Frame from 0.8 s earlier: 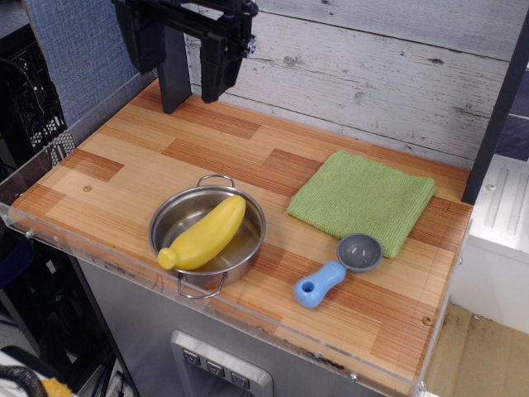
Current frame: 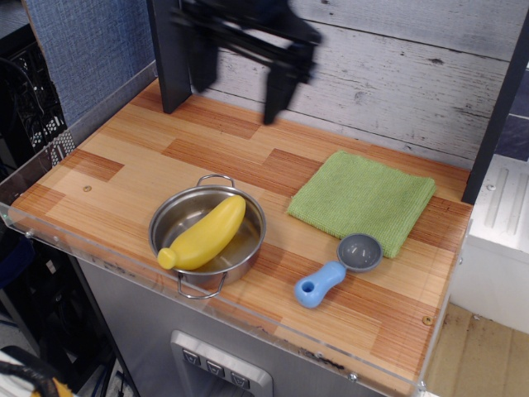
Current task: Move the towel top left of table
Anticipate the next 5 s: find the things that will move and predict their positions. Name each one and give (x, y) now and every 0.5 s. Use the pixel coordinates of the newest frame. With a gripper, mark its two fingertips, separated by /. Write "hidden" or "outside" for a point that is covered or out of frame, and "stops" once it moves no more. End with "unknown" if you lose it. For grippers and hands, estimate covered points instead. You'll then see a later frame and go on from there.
green folded towel: (363, 201) (363, 201) (363, 200) (364, 198) (365, 196) (345, 190) (263, 170) (215, 142) (197, 135) (186, 138) (181, 145)
black robot gripper: (201, 92)/(268, 123) (268, 137)/(330, 163) (313, 169)/(372, 193) (327, 182)/(381, 207) (341, 195)/(391, 222) (321, 191)/(370, 214) (241, 173)/(287, 191) (194, 144)/(232, 160) (178, 134)/(213, 151) (154, 105)/(191, 117) (131, 70)/(172, 81)

